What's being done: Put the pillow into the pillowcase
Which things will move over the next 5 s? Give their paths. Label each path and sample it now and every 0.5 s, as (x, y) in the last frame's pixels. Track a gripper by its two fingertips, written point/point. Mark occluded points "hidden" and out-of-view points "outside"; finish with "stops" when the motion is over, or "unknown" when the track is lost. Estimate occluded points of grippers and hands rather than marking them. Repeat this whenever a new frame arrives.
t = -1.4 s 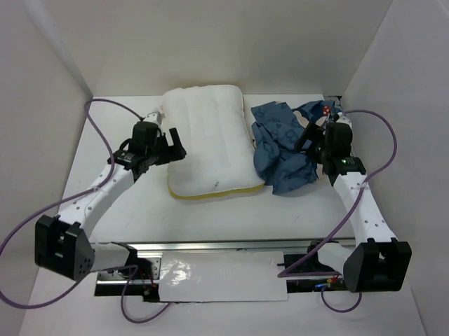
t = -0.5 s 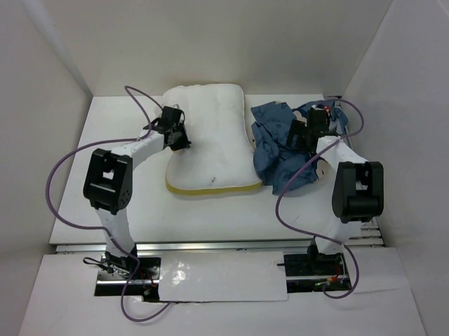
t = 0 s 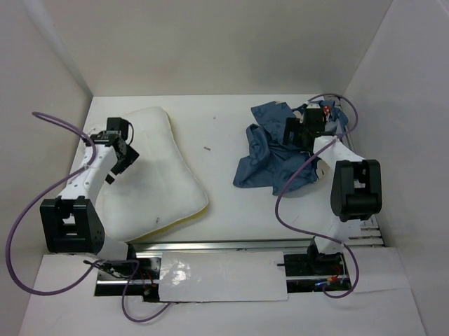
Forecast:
blue cartoon-print pillowcase: (289, 147) (288, 146) (287, 145) (286, 143) (275, 133) (249, 128) (232, 113) (245, 84) (247, 118) (238, 155) (237, 157)
robot's left gripper: (113, 180)/(130, 164) (194, 131)/(216, 131) (240, 161)/(258, 166) (252, 164)/(252, 164) (202, 96)/(202, 96) (177, 94)/(177, 94) (152, 91)/(152, 91) outside (174, 114)/(174, 114) (157, 138)/(157, 138) (159, 147)/(159, 147)
robot's right gripper: (286, 140)/(307, 143) (296, 142)/(299, 142) (304, 125)/(304, 125) (309, 110)/(309, 110) (330, 93)/(330, 93) (326, 91)/(326, 91) (318, 91)/(318, 91) outside (328, 109)/(342, 112) (300, 117)/(324, 123) (255, 147)/(274, 148)

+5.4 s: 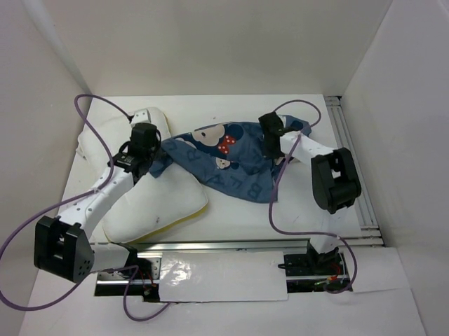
blue cartoon-print pillowcase: (237, 157) (240, 125) (236, 135) (243, 144) (261, 154) (270, 158) (267, 167) (260, 179) (254, 183) (252, 183) (252, 181)
robot's left gripper: (157, 148)/(157, 148) (141, 95)/(141, 95) (122, 7)/(122, 7) (215, 117)/(230, 114) (205, 68)/(226, 66) (224, 154)/(242, 155) (229, 142)/(247, 139) (249, 138)/(265, 135) (230, 106)/(249, 106) (225, 193)/(245, 199) (233, 205)/(239, 207)
robot's right gripper: (272, 157)/(272, 157) (354, 90)/(354, 90) (399, 82)/(399, 82) (332, 134)/(345, 141) (307, 113)/(331, 120) (304, 129)/(324, 136) (295, 159)/(313, 168) (225, 208)/(243, 204) (255, 144)/(277, 145) (255, 112)/(275, 113) (265, 124)/(266, 124)

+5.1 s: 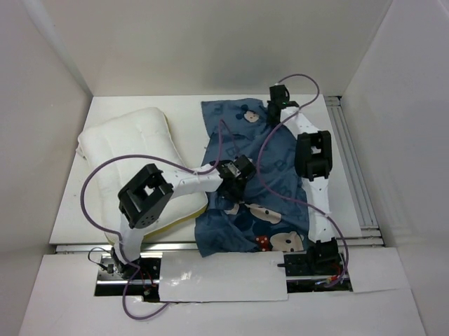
white pillow with yellow edge: (140, 173) (140, 173) (140, 173) (139, 174) (142, 172) (152, 165) (161, 158) (163, 156) (162, 155) (168, 155) (180, 150)
blue cartoon-print pillowcase: (252, 180) (270, 159) (265, 146) (267, 147) (268, 150) (268, 152) (268, 154) (269, 154) (269, 154) (271, 155) (279, 157)
robot's left gripper: (237, 201)/(237, 201) (234, 137)/(240, 138) (213, 113)/(234, 118) (183, 184)/(206, 187) (152, 209)/(177, 206) (173, 204)/(173, 204) (190, 154)/(190, 154) (201, 154)/(201, 154) (197, 152)/(197, 152) (205, 157)/(205, 157) (225, 153)/(225, 153)
robot's right gripper: (273, 124)/(273, 124) (326, 148)/(326, 148) (318, 127)/(337, 136) (260, 169)/(279, 169) (281, 186)/(285, 186) (261, 170)/(280, 169) (241, 163)/(256, 160) (237, 152)/(244, 151) (245, 145)/(245, 145) (241, 139)/(241, 139) (244, 134)/(244, 134)

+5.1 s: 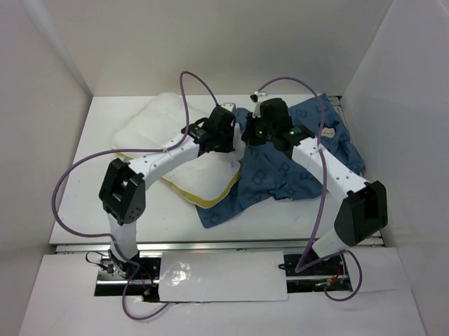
white pillow with yellow edge: (183, 149) (188, 144) (186, 144) (187, 144) (191, 140) (194, 135) (194, 131) (192, 136) (192, 136) (192, 136) (184, 141)
blue cartoon-print pillowcase: (281, 158) (281, 157) (279, 159) (280, 159) (283, 159) (287, 148) (288, 134) (292, 143) (292, 144) (292, 144) (285, 151)
robot's left gripper: (231, 147)/(231, 147) (231, 143)/(244, 141) (201, 155)/(223, 156) (210, 201)/(218, 202) (224, 184)/(224, 184) (252, 167)/(252, 167) (251, 153)/(251, 153) (239, 164)/(258, 166) (210, 134)/(233, 135) (218, 142)/(225, 143) (217, 142)/(217, 142)
robot's right gripper: (242, 138)/(242, 138) (245, 145)/(245, 145) (251, 155)/(251, 155) (246, 157)/(246, 157) (242, 154)/(242, 154) (238, 147)/(238, 147) (242, 149)/(242, 149) (250, 147)/(250, 147) (253, 148)/(253, 148) (248, 147)/(248, 147) (230, 129)/(230, 129)

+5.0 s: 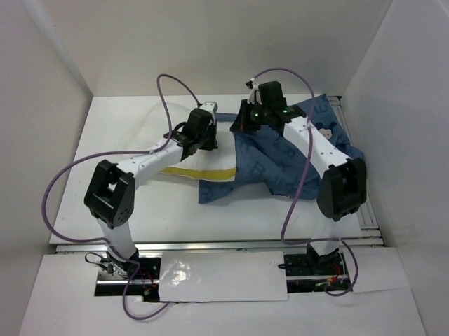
white pillow with yellow edge: (184, 141) (182, 141) (186, 145) (188, 146) (188, 146) (189, 144) (189, 142) (189, 139) (191, 134) (199, 124) (199, 126)
blue cartoon-print pillowcase: (285, 151) (284, 148) (284, 148) (290, 146) (290, 146) (290, 144) (290, 143) (289, 143) (290, 144) (294, 149) (296, 153)
robot's left gripper: (217, 142)/(217, 142) (213, 138)/(213, 138) (216, 143)/(216, 143) (216, 143)/(219, 141) (203, 151)/(225, 161) (224, 163)/(231, 173) (225, 157)/(225, 157) (224, 153)/(224, 153) (226, 150)/(226, 150) stops
robot's right gripper: (230, 129)/(230, 129) (209, 132)/(209, 132) (226, 141)/(247, 141) (249, 168)/(262, 167) (250, 170)/(261, 169) (252, 171)/(263, 170) (253, 175)/(263, 174) (247, 164)/(256, 163) (247, 163)/(247, 163) (234, 163)/(234, 163) (238, 162)/(238, 162)

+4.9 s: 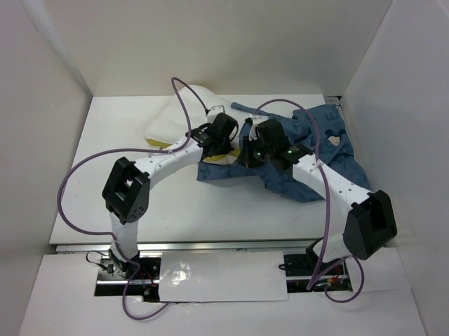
white pillow with yellow edge: (199, 125) (199, 126) (199, 127) (199, 127) (199, 127) (200, 128) (207, 134) (212, 136) (213, 136) (204, 142) (195, 148)
blue cartoon-print pillowcase: (296, 153) (296, 153) (295, 154) (295, 154) (293, 153) (292, 155) (295, 162) (298, 164) (297, 164) (289, 173) (280, 183)
robot's left gripper: (225, 148)/(225, 148) (225, 151)/(225, 151) (224, 152)/(224, 152) (224, 154)/(224, 154) (223, 154)/(223, 154) (228, 151)/(228, 151) (220, 160)/(238, 153) (184, 148)/(206, 141) (197, 141)/(215, 144) (203, 143)/(203, 143) (191, 144)/(191, 144)
robot's right gripper: (238, 162)/(238, 162) (240, 166)/(240, 166) (237, 168)/(241, 168) (236, 166)/(245, 165) (234, 168)/(234, 168) (225, 167)/(225, 167) (228, 164)/(228, 164) (235, 170)/(235, 170) (237, 172)/(237, 172) (229, 166)/(229, 166) (206, 180)/(206, 180)

